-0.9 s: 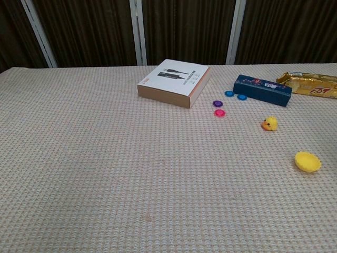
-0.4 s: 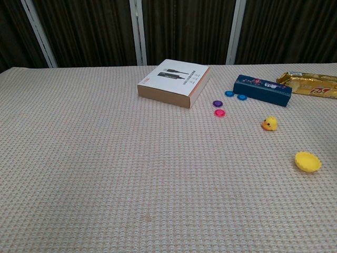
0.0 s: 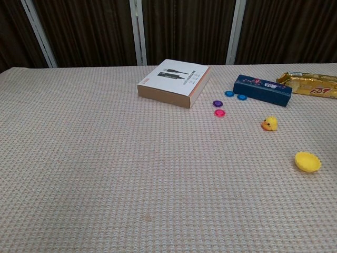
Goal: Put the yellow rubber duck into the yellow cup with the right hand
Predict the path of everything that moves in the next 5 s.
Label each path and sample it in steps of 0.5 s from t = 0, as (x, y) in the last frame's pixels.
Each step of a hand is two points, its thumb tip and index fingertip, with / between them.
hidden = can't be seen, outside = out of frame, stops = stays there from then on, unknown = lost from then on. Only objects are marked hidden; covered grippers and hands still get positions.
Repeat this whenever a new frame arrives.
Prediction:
right robot hand: outside outside outside (313, 130)/(294, 83) (292, 139)/(276, 101) (283, 139)/(272, 111) (278, 137)/(270, 117) (276, 135)/(272, 120) (278, 136)/(274, 121) (278, 136)/(271, 120) (273, 136)/(265, 120)

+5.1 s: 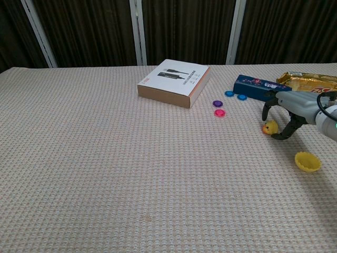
yellow rubber duck: (270, 128) (273, 127) (283, 123) (307, 116) (324, 123) (326, 132) (323, 145) (318, 154) (313, 158) (310, 159) (310, 160)
right robot hand: (272, 135)/(264, 120) (274, 135)/(268, 122) (284, 131)/(277, 118) (309, 125)/(300, 110) (327, 132)/(318, 116) (328, 142)/(320, 125) (323, 155)/(316, 137) (319, 164)/(311, 147) (313, 168)/(306, 151) (310, 168)/(302, 150) (311, 167)/(300, 142)

